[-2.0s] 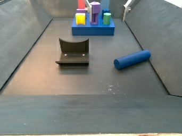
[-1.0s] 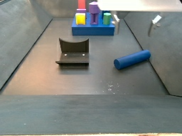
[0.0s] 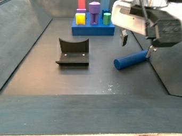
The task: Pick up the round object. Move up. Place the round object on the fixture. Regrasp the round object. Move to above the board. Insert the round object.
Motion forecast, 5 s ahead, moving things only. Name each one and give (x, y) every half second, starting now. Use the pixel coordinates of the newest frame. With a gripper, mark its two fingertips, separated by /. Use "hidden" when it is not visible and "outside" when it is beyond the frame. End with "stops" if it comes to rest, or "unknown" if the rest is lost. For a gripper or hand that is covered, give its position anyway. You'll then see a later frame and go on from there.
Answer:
gripper: (124, 46)/(145, 56) (121, 49)/(138, 61) (120, 53)/(135, 65) (116, 58)/(129, 69) (116, 61)/(128, 74) (119, 61)/(131, 74) (119, 62)/(131, 74) (118, 62)/(130, 76) (118, 61)/(130, 74) (117, 59)/(129, 71) (120, 62)/(125, 67)

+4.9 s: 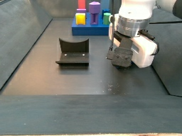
blue cylinder: (132, 60) (132, 58) (132, 56) (133, 48) (136, 38) (140, 26) hidden hidden hidden hidden (84, 10)
gripper: (120, 62)/(125, 67) (120, 62)/(125, 67) (119, 59)/(125, 65) (121, 51)/(127, 56) (123, 41)/(129, 47) (125, 30)/(132, 36) (125, 15)/(133, 20) outside/(119, 1) outside outside (81, 15)/(93, 15)

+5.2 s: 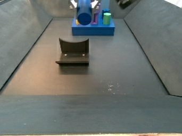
blue cylinder: (84, 10) (78, 13) (73, 19) (75, 30) (77, 42) (76, 42) (75, 42) stops
gripper: (78, 17)/(90, 17) (70, 17)/(82, 17) (68, 29)/(79, 28) (69, 45)/(78, 44) (63, 54)/(83, 53) (60, 42)/(82, 42) (57, 29)/(81, 28) (55, 9)/(80, 7) outside stops

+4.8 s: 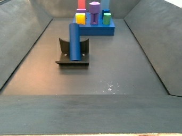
blue cylinder: (75, 42) (75, 42) (75, 42) (75, 42) (75, 42) (75, 42) (75, 42) (70, 33) (64, 19) (56, 3) (51, 0)
gripper: outside outside outside outside (60, 2)/(84, 0) (63, 21)/(84, 20) (64, 34)/(84, 32) (66, 26)/(75, 25) (59, 7)/(69, 7) outside outside

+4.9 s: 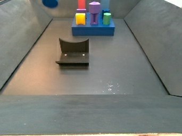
blue cylinder: (51, 0) hidden hidden hidden hidden hidden hidden hidden (92, 0) (95, 1) (95, 2)

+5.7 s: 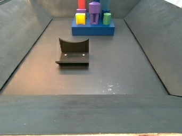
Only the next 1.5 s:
blue cylinder: (96, 3) (94, 3) (95, 5) (96, 7)
gripper: outside outside outside (91, 1)/(98, 1)

